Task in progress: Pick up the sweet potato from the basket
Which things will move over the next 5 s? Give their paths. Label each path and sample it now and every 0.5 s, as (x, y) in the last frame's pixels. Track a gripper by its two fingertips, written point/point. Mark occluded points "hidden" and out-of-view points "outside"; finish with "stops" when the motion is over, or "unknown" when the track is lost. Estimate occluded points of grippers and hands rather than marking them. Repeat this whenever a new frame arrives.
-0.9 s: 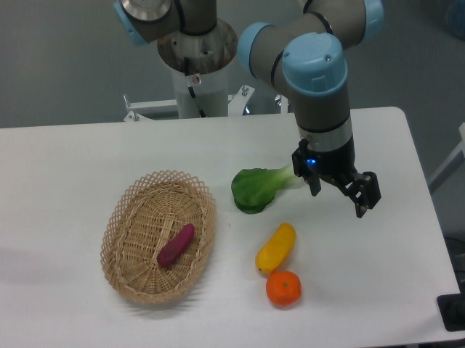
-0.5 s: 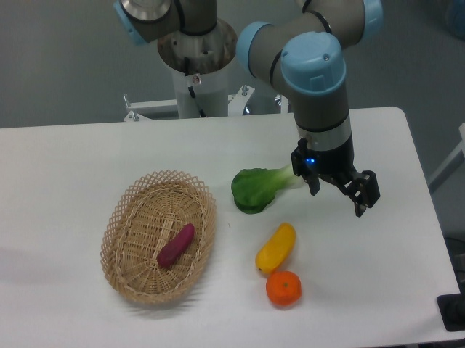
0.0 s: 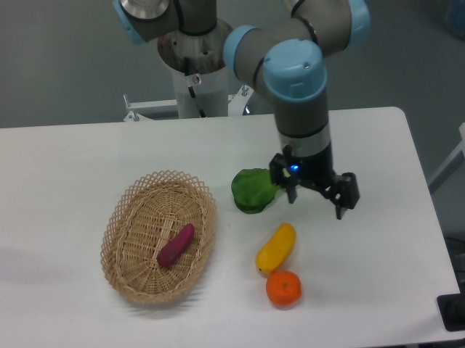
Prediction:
purple sweet potato: (176, 245) (176, 245) (176, 245) (176, 245) (176, 245) (176, 245) (179, 247) (182, 250) (198, 253) (281, 240) (355, 209)
gripper: (340, 215)/(296, 200) (270, 237)/(225, 229) (213, 249)/(174, 237) (185, 246)/(150, 230) (185, 250)/(152, 233) (188, 252)/(156, 235) (181, 253)/(170, 247) (178, 252)/(173, 250) (195, 259)/(190, 256) (284, 247)/(278, 245) (366, 212)/(359, 209)

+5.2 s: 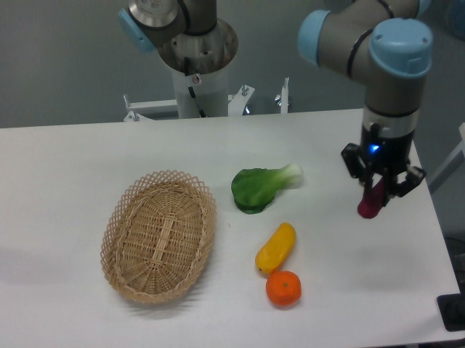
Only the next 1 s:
purple sweet potato: (376, 196) (392, 183) (392, 183)
gripper: (382, 200)/(375, 197) (398, 188)/(391, 185) (398, 188)/(391, 185)

